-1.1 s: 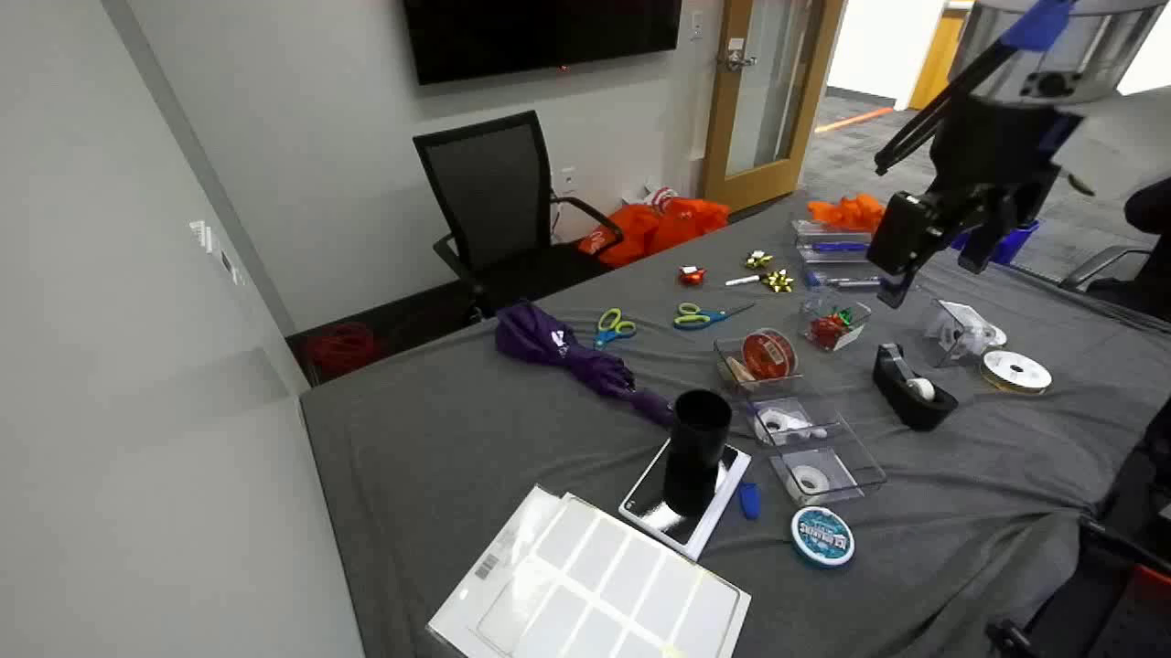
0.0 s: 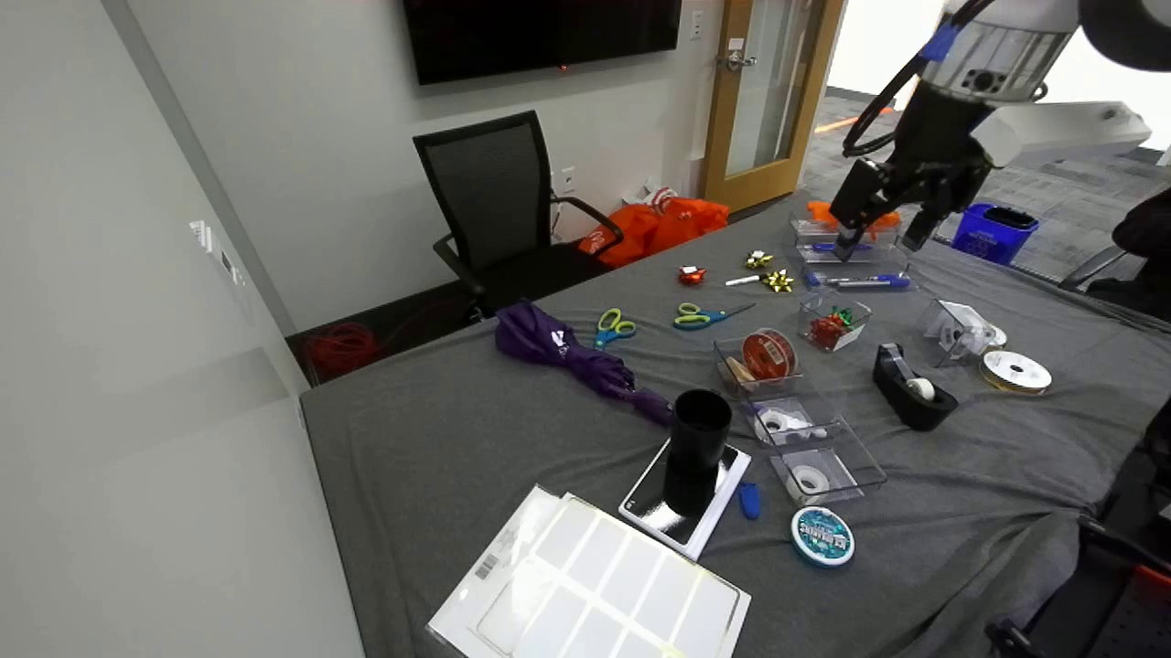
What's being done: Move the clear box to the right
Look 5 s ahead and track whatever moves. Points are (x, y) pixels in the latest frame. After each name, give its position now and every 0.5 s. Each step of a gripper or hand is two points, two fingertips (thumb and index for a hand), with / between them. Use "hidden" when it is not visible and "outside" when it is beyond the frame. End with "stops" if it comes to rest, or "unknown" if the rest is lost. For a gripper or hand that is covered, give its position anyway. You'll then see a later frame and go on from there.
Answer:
human hand: outside (1169, 239)/(1167, 250) (1168, 231)/(1168, 242) (1167, 218)/(1168, 230) (1165, 205)/(1169, 218) (1160, 237)/(1167, 250) (1162, 253)/(1168, 265) (1159, 239)/(1166, 253) (1137, 226)/(1150, 246) (1131, 244)/(1145, 264) (1134, 258)/(1149, 276)
gripper: (906, 241)/(844, 251) (861, 246)/(803, 242) (841, 237)/(784, 227) (839, 236)/(783, 226) (844, 227)/(793, 219) (853, 239)/(807, 240) (854, 255)/(819, 265) (837, 261)/(814, 271) (837, 265)/(813, 274) (831, 287)/(805, 298) (822, 301)/(797, 312)

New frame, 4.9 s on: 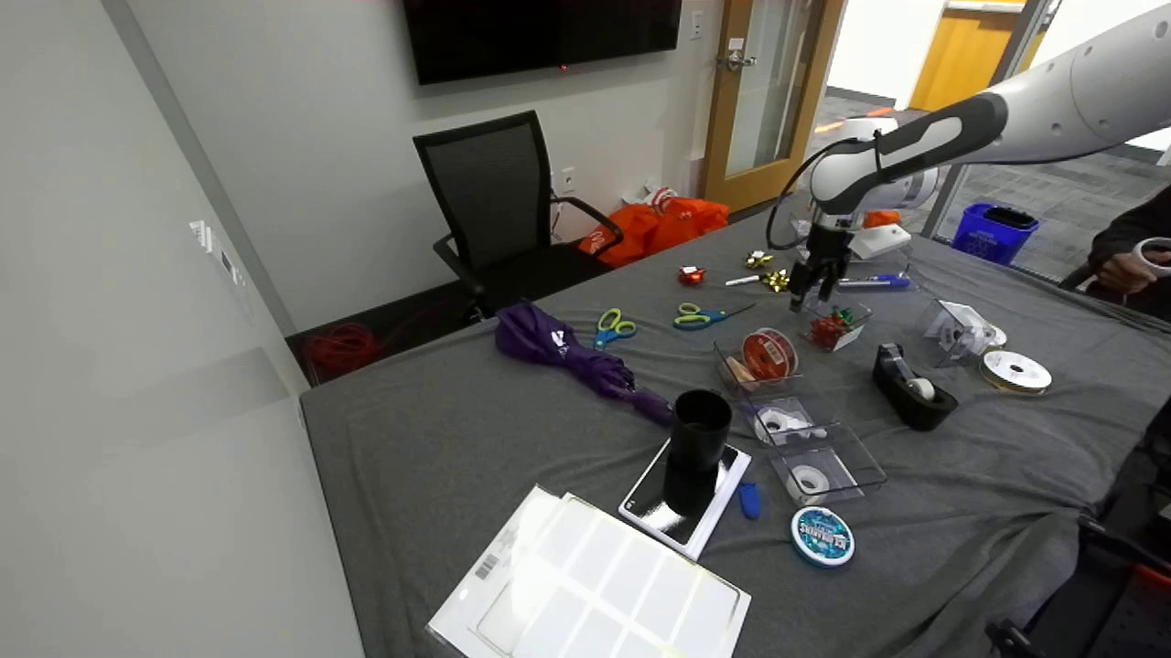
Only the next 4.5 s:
clear box with gift bows: (834, 324) (834, 324) (836, 323) (832, 315) (848, 303) (885, 283) (914, 282) (921, 290) stops
human hand: (1134, 258)/(1149, 276) (1135, 257)/(1151, 276) (1139, 250)/(1154, 270) (1135, 244)/(1150, 264) (1146, 224)/(1159, 243) (1159, 238)/(1167, 254) (1164, 251)/(1169, 266) (1164, 253)/(1169, 267) (1165, 252)/(1169, 265) outside
gripper: (822, 299)/(797, 310) (814, 315)/(798, 322) (807, 315)/(803, 316) (804, 306)/(802, 307) (819, 298)/(818, 298) (849, 269)/(847, 269) (890, 273)/(888, 273) (895, 276)/(892, 276) (905, 274)/(884, 277) unknown

